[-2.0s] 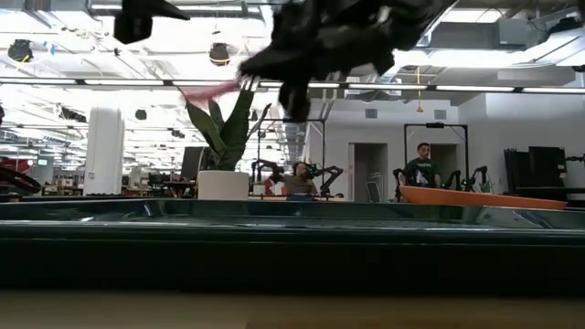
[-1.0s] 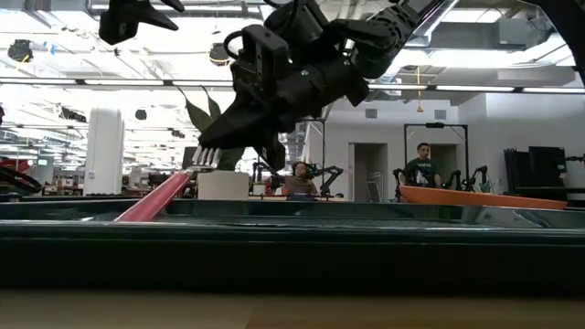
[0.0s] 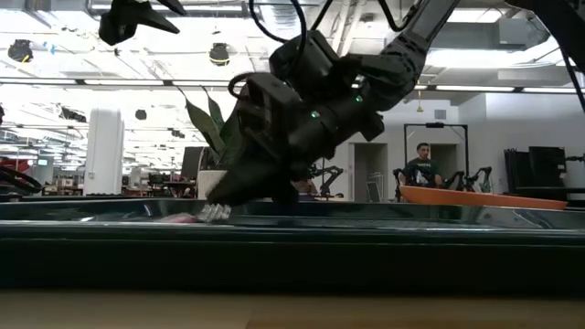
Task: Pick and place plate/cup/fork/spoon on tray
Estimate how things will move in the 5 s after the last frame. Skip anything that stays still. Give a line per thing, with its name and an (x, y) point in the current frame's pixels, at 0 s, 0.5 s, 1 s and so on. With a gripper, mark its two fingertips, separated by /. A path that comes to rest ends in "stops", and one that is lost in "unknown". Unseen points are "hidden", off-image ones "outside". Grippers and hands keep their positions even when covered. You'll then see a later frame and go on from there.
spoon with wooden handle: hidden hidden hidden hidden hidden hidden hidden hidden hidden (37, 74) (139, 87)
robot's left gripper: (179, 31)/(185, 17) (180, 32)/(186, 18) (177, 33)/(183, 18) (84, 71)/(88, 57) outside outside outside outside outside (83, 83)/(83, 83) (183, 87)/(183, 87)
robot's right gripper: (212, 204)/(213, 206) (211, 195)/(213, 200) (209, 170)/(216, 190) (239, 62)/(242, 87) (259, 41)/(259, 67) (258, 45)/(258, 72) (259, 47)/(259, 73) (261, 52)/(262, 78) (267, 52)/(267, 78) (246, 21)/(246, 55) (216, 27)/(216, 64)

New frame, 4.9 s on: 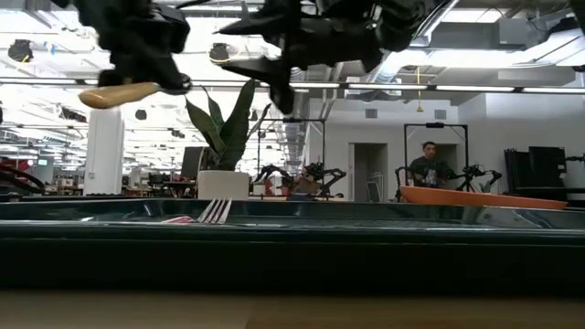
spoon with wooden handle: (135, 91) (154, 69) (165, 54) (171, 60) (173, 93) (156, 145) (139, 197) (140, 210) (145, 213) (150, 216) (150, 216)
robot's left gripper: (178, 87)/(178, 87) (208, 68)/(208, 68) (213, 61)/(213, 61) (214, 66)/(214, 66) (185, 104)/(193, 80) (133, 105)/(145, 81) (136, 98)/(148, 76) (139, 99)/(152, 78) (141, 99)/(154, 79) (142, 99)/(155, 79) (147, 99)/(160, 81)
robot's right gripper: (221, 28)/(222, 65) (208, 34)/(209, 71) (207, 41)/(208, 65) (209, 58)/(209, 59) (217, 91)/(217, 91) (178, 146)/(178, 146) (175, 176)/(176, 177) (175, 179)/(180, 187) (172, 171)/(185, 196) (245, 93)/(252, 118) (392, 137)/(400, 143)

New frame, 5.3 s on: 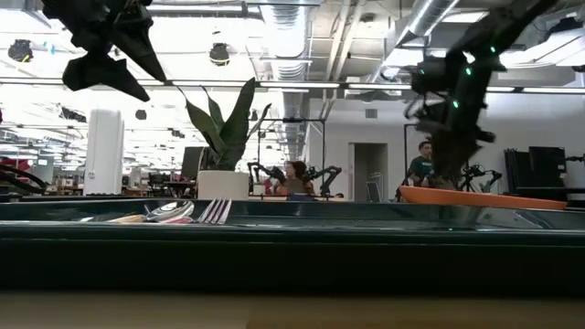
orange plate: (482, 198) (482, 198) (481, 198) (479, 198) (478, 198) (474, 173) (434, 113) (367, 64) (370, 57) (393, 72) (404, 90)
robot's right gripper: (431, 174)/(445, 175) (436, 180)/(455, 181) (441, 178)/(452, 179) (494, 199)/(493, 195) (497, 215)/(500, 209) (473, 182)/(473, 182) (419, 102)/(419, 102) (389, 21)/(389, 21) (440, 18)/(439, 18) (507, 77)/(507, 77) (525, 86)/(525, 86)

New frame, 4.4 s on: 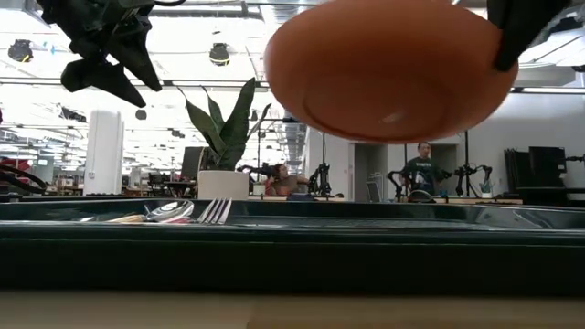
orange plate: (391, 69) (403, 88) (411, 104) (403, 113) (414, 143) (407, 150) (409, 152) (409, 153) (414, 156) (415, 159) (414, 161)
robot's right gripper: (501, 72)/(501, 72) (524, 86)/(524, 86) (536, 120)/(535, 120) (518, 126)/(518, 126) (530, 158)/(529, 157) (526, 172)/(526, 172) (521, 170)/(520, 170) (528, 171)/(527, 171) (528, 171)/(528, 171) (531, 177)/(531, 177) (531, 181)/(531, 181)

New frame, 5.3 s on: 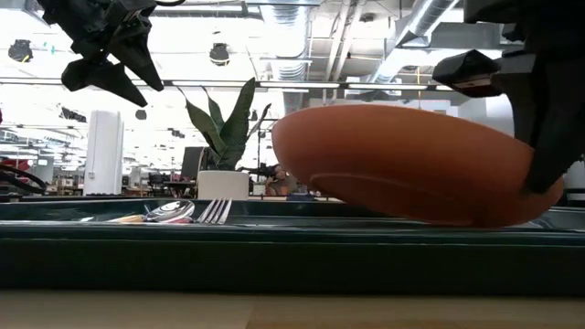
orange plate: (417, 165) (445, 181) (464, 188) (463, 189) (463, 189) (463, 188) (465, 187) (465, 186) (466, 188) (466, 202) (466, 207)
robot's right gripper: (550, 197)/(550, 197) outside outside outside outside outside outside outside outside outside outside

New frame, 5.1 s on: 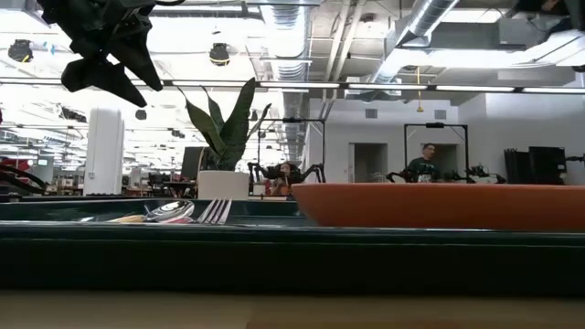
robot's right gripper: outside outside outside outside outside outside outside outside outside outside (515, 107)/(515, 107)

